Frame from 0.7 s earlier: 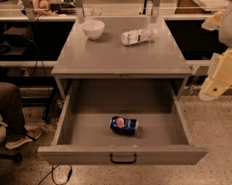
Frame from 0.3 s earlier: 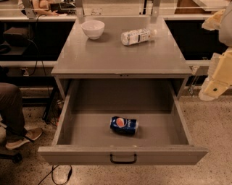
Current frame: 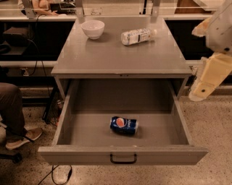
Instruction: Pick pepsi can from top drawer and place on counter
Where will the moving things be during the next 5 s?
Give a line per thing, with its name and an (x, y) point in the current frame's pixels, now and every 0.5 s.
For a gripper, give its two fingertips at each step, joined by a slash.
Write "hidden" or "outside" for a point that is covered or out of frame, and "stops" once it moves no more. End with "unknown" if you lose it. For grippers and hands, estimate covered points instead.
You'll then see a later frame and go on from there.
robot gripper: (194, 98)/(193, 33) (178, 108)/(179, 52) (163, 121)/(166, 71) (153, 132)/(157, 85) (145, 132)/(149, 87) (131, 129)/(136, 88) (120, 126)/(126, 88) (119, 131)/(125, 95) (120, 134)/(125, 105) (123, 134)/(127, 114) (128, 131)/(130, 115)

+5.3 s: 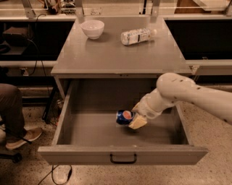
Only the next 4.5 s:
blue pepsi can: (130, 118) (137, 107) (145, 96) (148, 90) (151, 84) (155, 65) (149, 57) (144, 51) (141, 48) (144, 52)
robot gripper: (131, 127)/(133, 110) (140, 117)/(141, 100) (147, 106)/(149, 89) (150, 100)/(153, 83) (153, 95)/(156, 77) (158, 75)/(158, 57) (154, 65)/(151, 48) (148, 59)/(146, 42) (144, 55)/(142, 39) (148, 60)/(143, 33)

